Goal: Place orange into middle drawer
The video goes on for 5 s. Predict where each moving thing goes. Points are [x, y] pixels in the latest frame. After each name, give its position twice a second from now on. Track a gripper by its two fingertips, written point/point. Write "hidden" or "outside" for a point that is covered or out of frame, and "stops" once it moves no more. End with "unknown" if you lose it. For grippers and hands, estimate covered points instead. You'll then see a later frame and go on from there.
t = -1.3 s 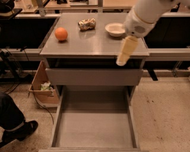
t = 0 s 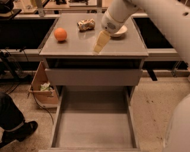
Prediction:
orange: [61, 34] [61, 34] [61, 34] [61, 34] [61, 34] [61, 34] [60, 34] [60, 31] [66, 31] [74, 36] [75, 41]
robot gripper: [95, 53]/[103, 24] [85, 50]/[94, 25] [73, 46]/[83, 25] [62, 42]/[72, 26] [57, 41]/[65, 26] [54, 39]/[60, 27] [53, 37]/[57, 28] [54, 34]/[58, 27] [60, 34]/[63, 25] [66, 39]/[70, 30] [68, 44]/[71, 35]

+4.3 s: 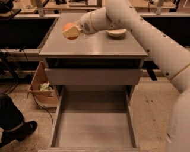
orange: [71, 31] [76, 40] [74, 42] [84, 55] [101, 74] [102, 79] [103, 84] [104, 94] [106, 105] [105, 111] [105, 116]
robot gripper: [64, 34]/[68, 26] [68, 44]/[72, 35] [66, 45]/[70, 36] [77, 60]/[80, 49] [94, 80]/[98, 67] [95, 85]/[100, 71] [96, 89]/[102, 76] [98, 100]/[103, 87] [100, 110]/[105, 97] [100, 116]/[105, 103] [100, 122]/[104, 109]

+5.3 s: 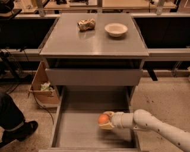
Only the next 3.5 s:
orange: [104, 120] [104, 123] [104, 126] [103, 126] [104, 127] [104, 127] [105, 128] [106, 129]
robot gripper: [99, 126]/[103, 113] [99, 128]/[104, 116] [99, 131]/[104, 119] [98, 132]/[104, 119] [98, 136]/[105, 117] [99, 138]/[108, 114] [108, 137]/[116, 110] [116, 135]/[123, 106]

